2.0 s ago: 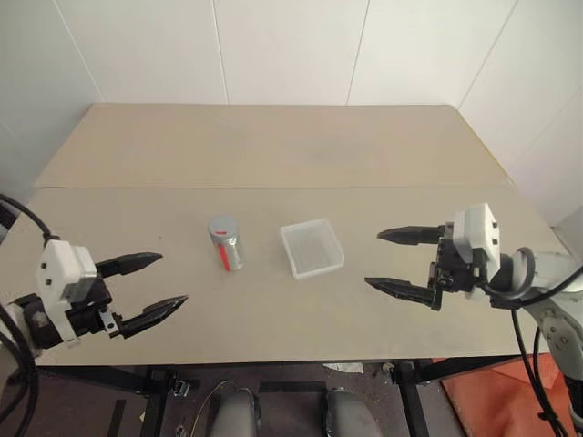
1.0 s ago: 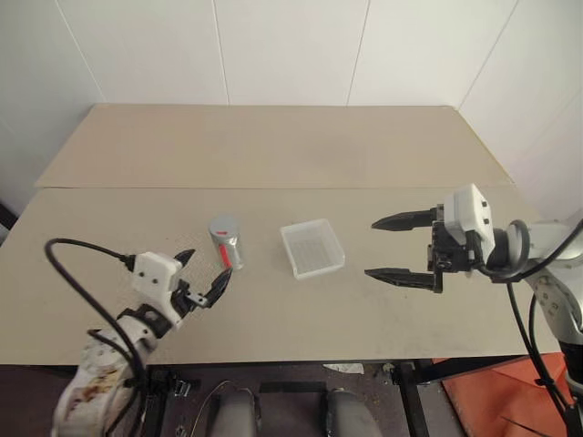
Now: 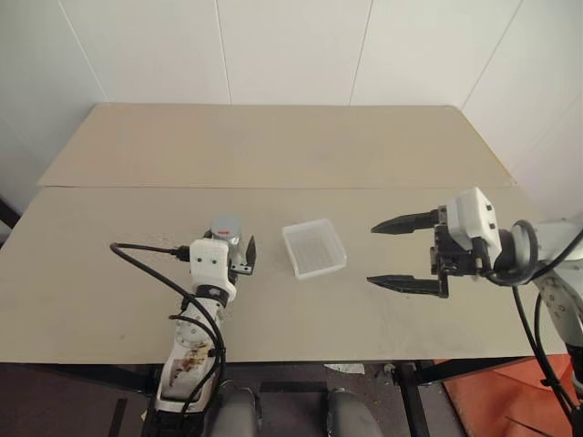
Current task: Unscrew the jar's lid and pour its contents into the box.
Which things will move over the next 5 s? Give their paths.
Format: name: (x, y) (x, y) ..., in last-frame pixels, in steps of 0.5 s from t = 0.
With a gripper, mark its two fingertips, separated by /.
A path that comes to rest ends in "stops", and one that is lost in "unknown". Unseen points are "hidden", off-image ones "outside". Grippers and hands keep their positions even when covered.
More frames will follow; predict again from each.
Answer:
silver jar with red stripe: (228, 247) (230, 246) (233, 238) (251, 232) (268, 227) (271, 225) (276, 256) (257, 244) (262, 232) (255, 235) (241, 239)
grey lid with red mark: (224, 228) (227, 226) (234, 218) (250, 210) (266, 203) (268, 200) (275, 231) (251, 218) (259, 209) (252, 212) (237, 216)
left gripper: (211, 229)/(252, 235) (214, 226)/(251, 229) (221, 219)/(250, 221) (250, 212)/(268, 226) (278, 205)/(287, 230) (283, 203)/(291, 230) (291, 236)/(293, 269) (271, 221)/(276, 254) (275, 212)/(282, 240) (268, 214)/(274, 242) (256, 217)/(262, 246)
right gripper: (371, 230)/(366, 279) (372, 233)/(370, 282) (367, 223)/(362, 273) (319, 200)/(307, 245) (271, 178)/(253, 217) (251, 181)/(240, 210) (244, 218)/(269, 259) (269, 186)/(281, 240) (251, 183)/(235, 228) (251, 186)/(234, 228) (284, 172)/(265, 209)

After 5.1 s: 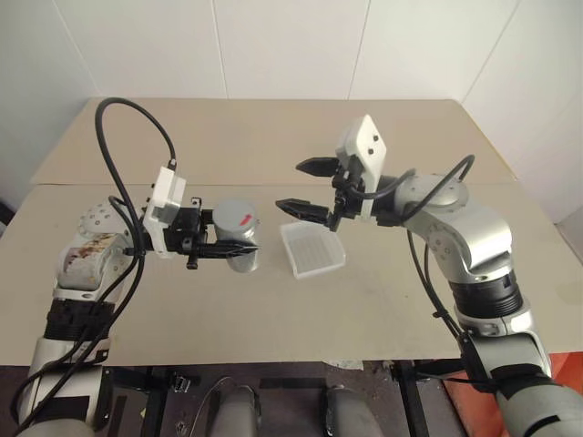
silver jar with red stripe: (238, 239) (249, 235) (261, 231) (257, 233) (247, 238) (245, 236) (262, 228) (262, 228) (255, 228) (248, 228) (253, 230)
grey lid with red mark: (233, 217) (245, 212) (257, 208) (253, 210) (242, 215) (241, 212) (257, 205) (258, 205) (252, 205) (244, 205) (248, 207)
left gripper: (253, 218)/(259, 248) (263, 215)/(270, 242) (274, 211)/(281, 238) (270, 213)/(277, 241) (261, 217)/(267, 246) (260, 215)/(266, 243) (275, 208)/(281, 236) (275, 208)/(281, 235) (268, 208)/(275, 234) (262, 207)/(269, 234) (266, 210)/(273, 237)
right gripper: (295, 168)/(275, 203) (278, 175)/(261, 214) (248, 173)/(230, 213) (255, 172)/(238, 213) (278, 170)/(261, 209) (282, 169)/(266, 210) (245, 169)/(229, 214) (243, 169)/(224, 210) (253, 175)/(235, 216) (285, 173)/(266, 213) (274, 184)/(257, 228)

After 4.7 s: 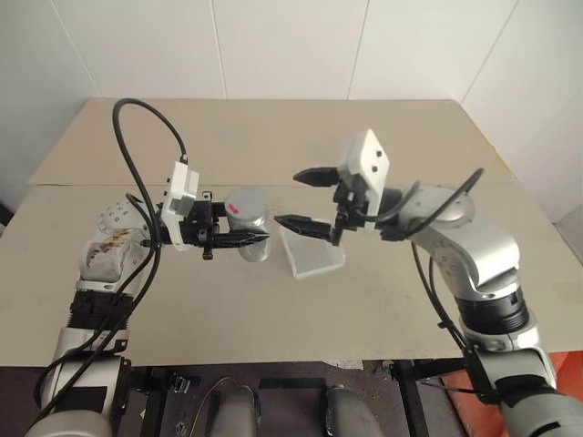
silver jar with red stripe: (250, 229) (255, 231) (257, 231) (257, 230) (255, 228) (263, 211) (281, 176) (307, 187) (318, 187) (259, 146) (240, 179)
grey lid with red mark: (245, 206) (251, 208) (253, 208) (267, 208) (330, 212) (380, 232) (390, 248) (394, 255) stops
left gripper: (263, 208)/(271, 236) (268, 211)/(275, 239) (270, 211)/(277, 238) (270, 210)/(277, 237) (268, 210)/(275, 236) (277, 195)/(280, 219) (298, 162)/(289, 185) (327, 188)/(317, 200) (339, 193)/(332, 199) (250, 136)/(276, 147) (229, 172)/(255, 178)
right gripper: (292, 178)/(273, 218) (262, 188)/(247, 235) (249, 187)/(235, 225) (254, 188)/(241, 219) (323, 194)/(305, 218) (374, 212)/(353, 230) (374, 215)/(353, 237) (366, 215)/(349, 243) (361, 223)/(345, 257) (362, 226)/(346, 258) (356, 227)/(342, 259)

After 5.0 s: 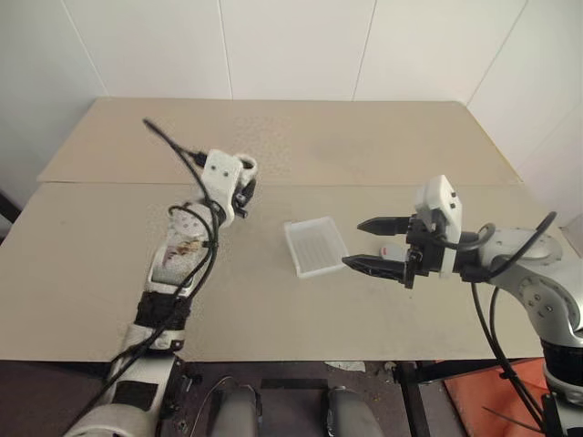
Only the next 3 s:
silver jar with red stripe: (240, 179) (316, 178) (329, 190) (285, 176) (261, 194) (257, 213) (257, 214)
left gripper: (229, 172)/(255, 178) (337, 182)/(328, 190) (348, 198)/(342, 204) (286, 170)/(299, 184) (252, 181)/(276, 192) (243, 202)/(272, 215) (240, 209)/(269, 229)
right gripper: (356, 227)/(342, 259) (376, 218)/(361, 252) (378, 213)/(361, 245) (373, 212)/(356, 244) (370, 211)/(352, 243) stops

